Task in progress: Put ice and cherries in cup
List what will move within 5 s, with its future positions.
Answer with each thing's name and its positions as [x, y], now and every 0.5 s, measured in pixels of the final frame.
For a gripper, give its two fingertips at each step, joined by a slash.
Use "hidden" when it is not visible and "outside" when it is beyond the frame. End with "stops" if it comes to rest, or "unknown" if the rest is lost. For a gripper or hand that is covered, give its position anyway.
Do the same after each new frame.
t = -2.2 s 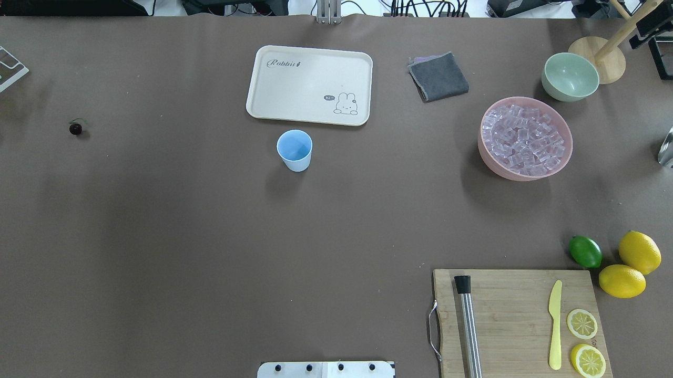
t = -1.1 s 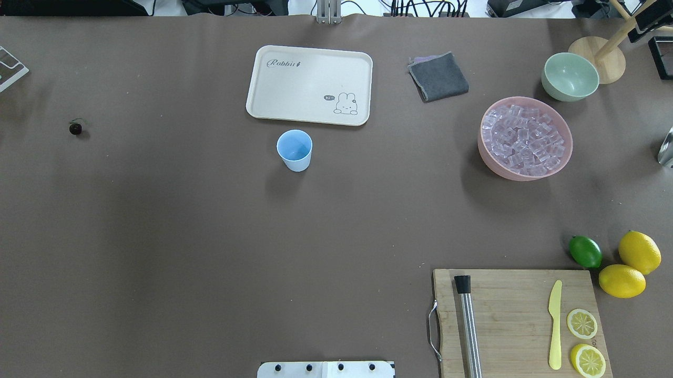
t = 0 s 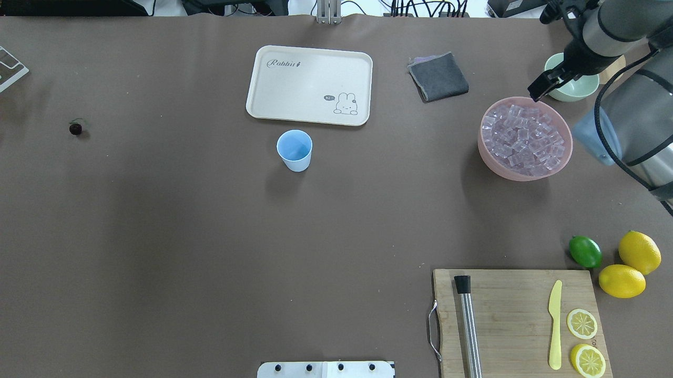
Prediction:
clear ice cube: [539, 158] [539, 158] [539, 158] [539, 158] [541, 158] [542, 158] [544, 144] [534, 111] [494, 73] [421, 63] [343, 91]
robot's right gripper: [536, 94]/[573, 75] [526, 133]/[559, 110] [530, 146]/[563, 123] [527, 151]/[556, 130] [528, 157]/[551, 139] [532, 156]/[547, 145] [539, 143]/[547, 137] [532, 110]/[541, 103] [488, 63]/[498, 56] [403, 56]/[413, 51] [337, 84]/[347, 80]

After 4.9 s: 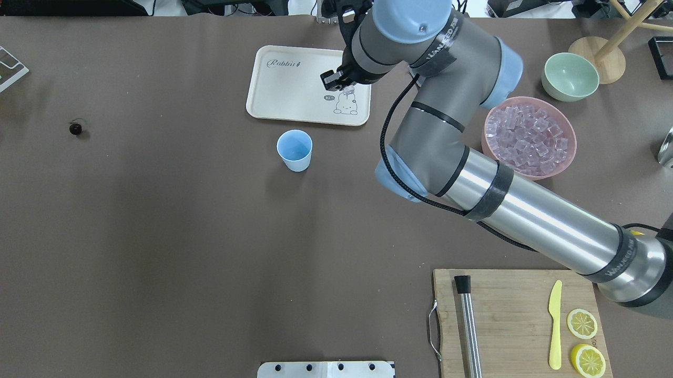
clear ice cube: [348, 89] [314, 106] [298, 128] [292, 148] [295, 156] stops
robot's right gripper: [344, 81]/[354, 77] [308, 96]/[317, 92] [292, 118]/[301, 114] [283, 132]/[296, 125] [280, 116]/[316, 99] [381, 77]/[416, 62] [486, 67]/[523, 50] [512, 93]/[549, 70] [509, 116]/[544, 92] [512, 124]/[547, 102] [509, 124]/[536, 111]

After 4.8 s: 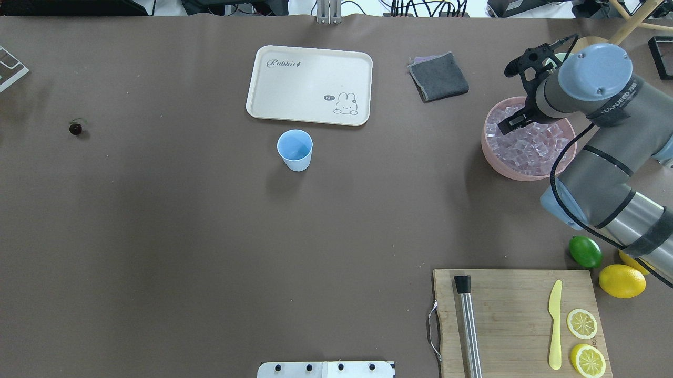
robot's right gripper: [508, 125]/[544, 107] [509, 125]/[532, 113] [508, 126]/[531, 114] [511, 126]/[524, 119] [520, 119]/[520, 119] [527, 111]/[528, 111] [509, 111]/[532, 101] [498, 110]/[527, 96] [499, 111]/[526, 99] [502, 115]/[525, 104] [501, 119]/[524, 108]

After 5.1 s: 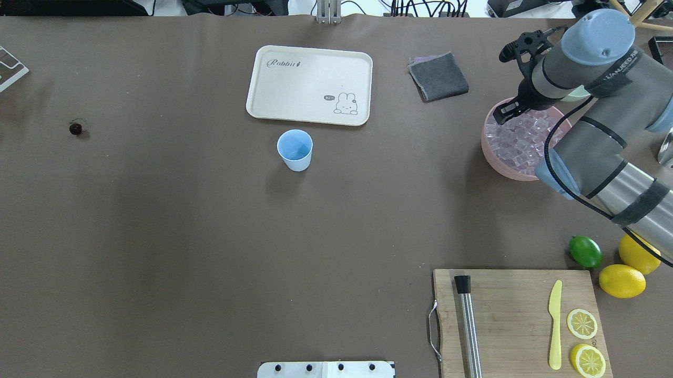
clear ice cube: [511, 122] [511, 122] [511, 122] [511, 121] [512, 119] [515, 113] [521, 97] [487, 66] [378, 40] [336, 80] [299, 118]
robot's right gripper: [501, 118]/[524, 108] [502, 118]/[524, 108] [504, 118]/[524, 109] [505, 118]/[523, 110] [509, 116]/[517, 112] [511, 112]/[519, 109] [518, 96]/[527, 93] [477, 48]/[487, 43] [378, 37]/[388, 33] [325, 76]/[334, 72] [294, 121]/[303, 116]

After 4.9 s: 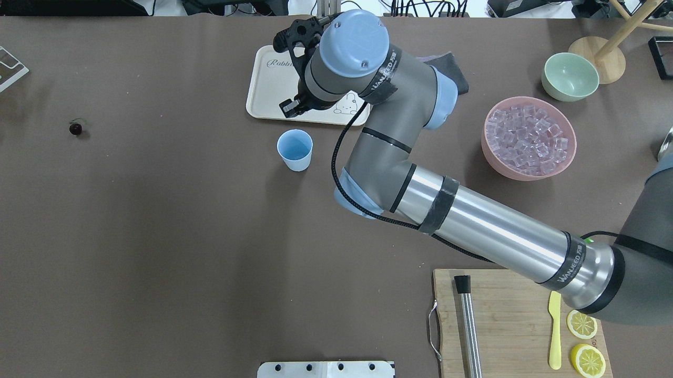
clear ice cube: [300, 114] [293, 143] [293, 152] stops
robot's right gripper: [296, 116]/[305, 111] [289, 136]/[298, 131] [287, 125]/[317, 109] [343, 74]/[381, 61] [445, 69]/[487, 58] [497, 102]/[540, 93] [505, 127]/[547, 120] [508, 140]/[548, 134] [514, 147]/[543, 142] [510, 151]/[539, 146] [512, 143]/[522, 141]

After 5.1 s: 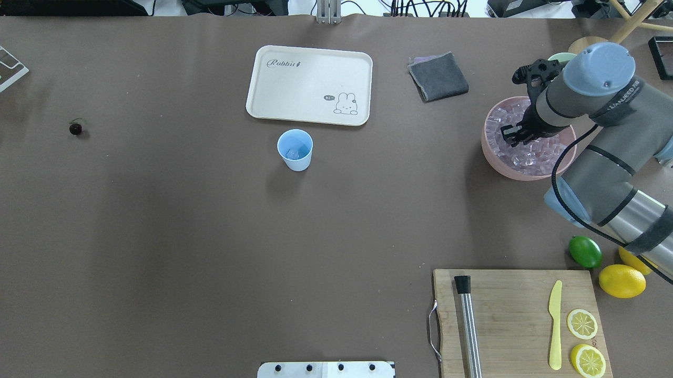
clear ice cube: [519, 145] [491, 106] [463, 67] [420, 40] [336, 74] [303, 116] [294, 137] [297, 148] stops
robot's left gripper: outside outside outside outside outside outside outside outside outside outside outside/[29, 25]
robot's right gripper: [513, 141]/[523, 139] [533, 119]/[543, 116] [498, 64]/[509, 62] [411, 37]/[422, 33] [326, 70]/[336, 66] [297, 113]/[306, 109] [291, 138]/[300, 133] [292, 133]/[310, 123] [307, 97]/[343, 80] [389, 44]/[426, 30] outside

